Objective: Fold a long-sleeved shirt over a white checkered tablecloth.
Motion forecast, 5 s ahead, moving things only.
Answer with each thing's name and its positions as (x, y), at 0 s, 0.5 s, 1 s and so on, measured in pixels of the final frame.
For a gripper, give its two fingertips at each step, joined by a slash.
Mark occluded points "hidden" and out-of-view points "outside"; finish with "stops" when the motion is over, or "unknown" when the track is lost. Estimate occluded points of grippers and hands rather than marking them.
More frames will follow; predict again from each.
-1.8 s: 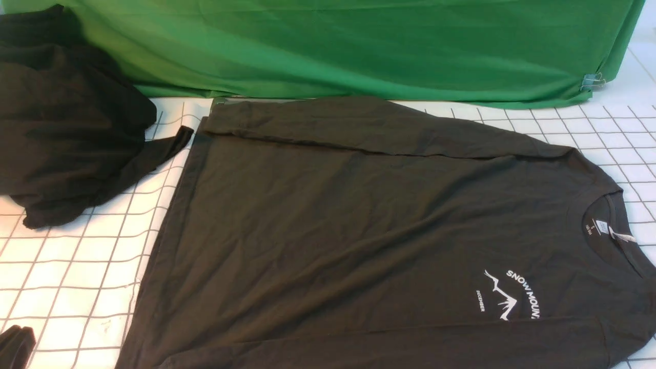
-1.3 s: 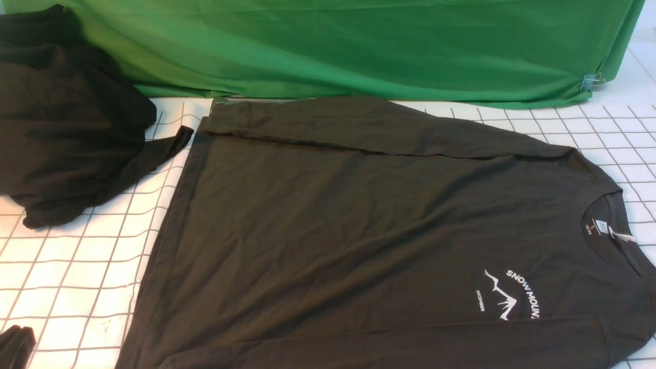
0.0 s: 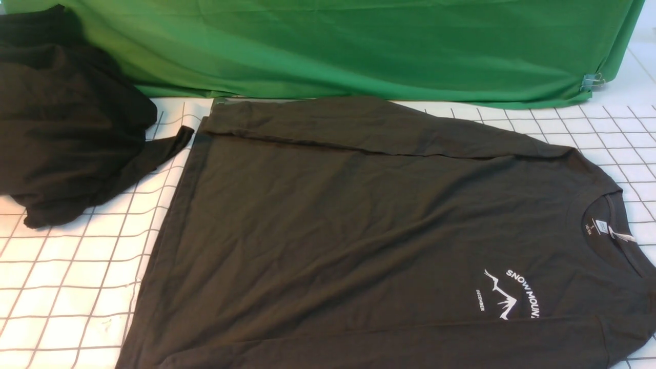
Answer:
robot's left gripper: outside outside (122, 367)/(132, 368) outside (137, 348)/(139, 348) (174, 150)/(176, 151) (197, 128)/(199, 128) (204, 143)/(205, 143) (204, 142)/(205, 142) (198, 157)/(199, 157) (196, 160)/(201, 161)
robot's right gripper: outside outside (589, 312)/(590, 312) (560, 308)/(562, 307) (560, 308)/(563, 306) (546, 323)/(549, 321) outside (468, 368)/(488, 352) (437, 358)/(452, 348) outside outside

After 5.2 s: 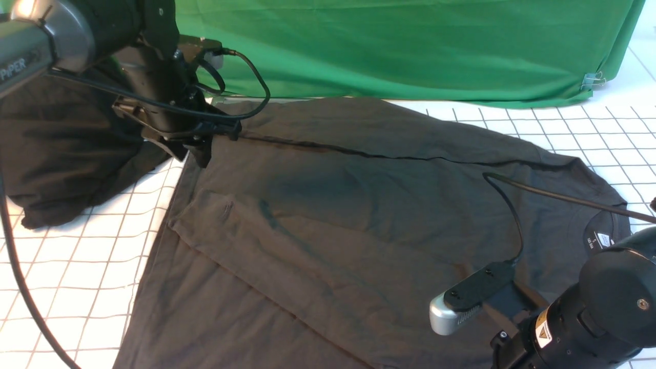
robot's left gripper: (185, 154)/(206, 159) (188, 128)/(217, 128) (209, 111)/(235, 110) (207, 122)/(233, 122) (220, 123)/(225, 123) (224, 94)/(226, 94) (210, 90)/(212, 91) (170, 97)/(173, 96) (164, 164)/(168, 164) (163, 180)/(167, 180) (157, 179)/(161, 179)
robot's right gripper: outside outside outside/(497, 350) outside/(498, 350) outside/(498, 350) (505, 318)/(539, 292) (592, 179)/(594, 179) (553, 177)/(560, 175) (511, 207)/(540, 200) (502, 180)/(526, 176) (523, 174)/(524, 174)

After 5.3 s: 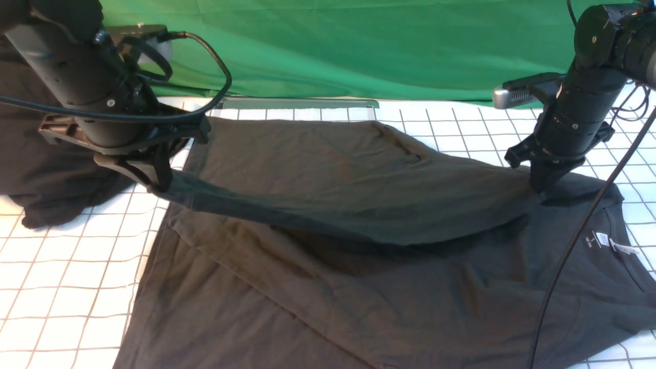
dark long-sleeved shirt: (375, 258) (375, 258) (375, 259) (375, 259) (373, 262) (371, 265) (368, 267) (365, 269) (364, 225) (359, 201) (359, 198)
robot's left gripper: (157, 179)/(161, 179) (160, 225)/(164, 225) (123, 241)/(176, 243) outside outside outside outside outside (130, 158)/(132, 158) (170, 118)/(172, 118) (134, 117)/(164, 117)
robot's right gripper: (536, 187)/(537, 187) (535, 188)/(537, 188) (534, 184)/(542, 183) (531, 226)/(536, 224) (519, 252)/(524, 249) outside/(498, 365) outside outside (487, 188)/(489, 186) (434, 149)/(437, 148) (423, 133)/(442, 121)

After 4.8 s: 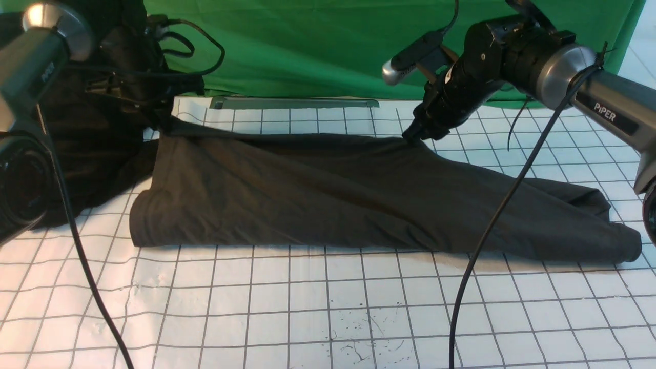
dark long-sleeved shirt: (359, 198) (359, 199) (359, 200) (361, 202) (362, 201) (363, 201) (365, 202) (368, 203) stops
robot's left gripper: (157, 123)/(167, 122) (161, 84)/(185, 83) (228, 213)/(228, 213) (223, 228)/(223, 228) (223, 228)/(223, 228) (222, 224)/(222, 224) (227, 214)/(228, 214) (229, 228)/(230, 228) (231, 228)/(231, 228) (230, 193)/(231, 193) (206, 239)/(207, 239)
robot's right gripper: (419, 132)/(430, 124) (519, 103)/(522, 101) (553, 192)/(573, 189) (540, 200)/(547, 198) (563, 153)/(564, 153) (558, 157)/(578, 153) (630, 222)/outside (618, 249)/(623, 249) (639, 247)/outside (636, 190)/outside (599, 214)/(647, 217)

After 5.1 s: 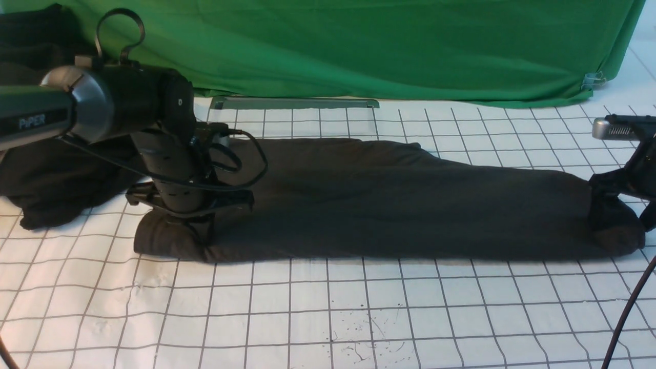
dark long-sleeved shirt: (370, 205) (401, 204) (433, 203) (381, 201) (345, 203) (343, 204) stops
robot's left gripper: (206, 238)/(207, 238) (198, 181)/(199, 181) (169, 193)/(169, 193) (181, 202)/(182, 202) (179, 189)/(180, 189) (179, 189)/(179, 189) (238, 172)/(239, 172) (259, 244)/(260, 244) (253, 203)/(253, 203) (253, 152)/(261, 153) (236, 187)/(268, 192)
robot's right gripper: (593, 226)/(640, 229) (614, 235)/(617, 235) outside (461, 116)/(464, 116) (277, 170)/(281, 170) (208, 178)/(245, 175) (388, 131)/(389, 131) (434, 256)/(435, 255) (457, 239)/(457, 239) (454, 195)/(454, 195) (454, 195)/(454, 195)

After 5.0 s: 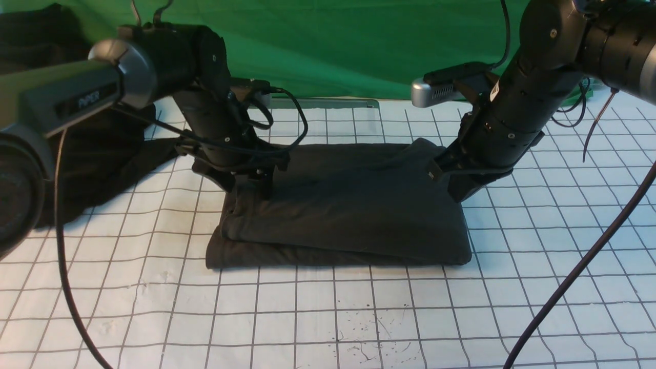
robot's left gripper: (236, 187)/(268, 192) (242, 176)/(244, 176) (218, 174)/(233, 176) (267, 184)/(269, 184) (249, 210)/(250, 210) (96, 70)/(97, 70) (32, 279)/(32, 279) (19, 263)/(20, 263) (6, 264)/(8, 264) (16, 337)/(18, 337) (16, 337)/(17, 337)
robot's right gripper: (454, 195)/(454, 195) (452, 192)/(452, 191) (451, 189)/(451, 189) (430, 211)/(431, 211) (470, 215)/(470, 215) outside outside outside outside outside outside

